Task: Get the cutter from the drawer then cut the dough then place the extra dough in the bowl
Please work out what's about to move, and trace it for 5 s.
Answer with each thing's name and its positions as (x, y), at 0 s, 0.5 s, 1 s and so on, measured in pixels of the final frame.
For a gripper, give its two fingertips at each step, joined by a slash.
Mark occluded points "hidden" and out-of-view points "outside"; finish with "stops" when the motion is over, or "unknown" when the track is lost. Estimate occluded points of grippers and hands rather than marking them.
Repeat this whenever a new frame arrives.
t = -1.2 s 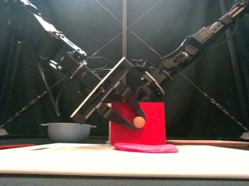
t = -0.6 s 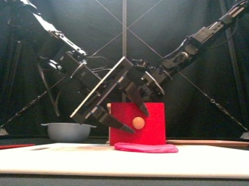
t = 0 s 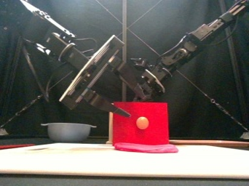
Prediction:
robot's left gripper: (118, 105)/(135, 81) (105, 82)/(119, 56) (97, 71)/(100, 48) (90, 78)/(91, 56) (90, 78)/(91, 56) (89, 81)/(91, 59) stops
robot's right gripper: (135, 106)/(135, 107) (138, 94)/(138, 94) (137, 74)/(137, 76) (138, 80)/(138, 87) (136, 91)/(136, 97) (136, 99)/(136, 105) (137, 103)/(136, 108) (138, 109)/(137, 112) (135, 105)/(135, 108) (135, 106)/(135, 109) (132, 103)/(132, 105)

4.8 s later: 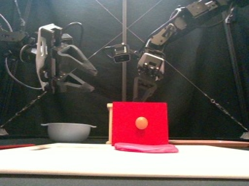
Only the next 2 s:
round metal cutter with handle: hidden (133, 114) (134, 99) (141, 75) (170, 62)
robot's right gripper: (134, 105)/(134, 107) (131, 95)/(131, 97) (133, 80)/(133, 84) (141, 53)/(140, 59) (170, 35)/(166, 46)

